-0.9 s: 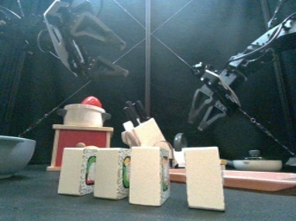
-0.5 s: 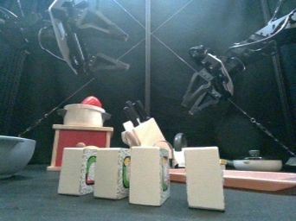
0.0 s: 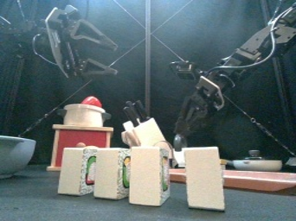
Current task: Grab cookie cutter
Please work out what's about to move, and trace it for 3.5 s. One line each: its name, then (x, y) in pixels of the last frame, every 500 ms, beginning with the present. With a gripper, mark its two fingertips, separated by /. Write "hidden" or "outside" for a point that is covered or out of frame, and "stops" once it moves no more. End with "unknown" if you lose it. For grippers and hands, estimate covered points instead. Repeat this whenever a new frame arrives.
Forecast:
robot's left gripper: (114, 65)/(112, 44) (95, 50)/(89, 29) (93, 56)/(88, 34) (92, 60)/(88, 40) stops
robot's right gripper: (177, 127)/(181, 132) (165, 141)/(171, 139) (163, 138)/(169, 137) (163, 141)/(169, 139) (162, 146)/(167, 144) (162, 145)/(166, 144) (159, 142)/(162, 142) (160, 139)/(164, 139)

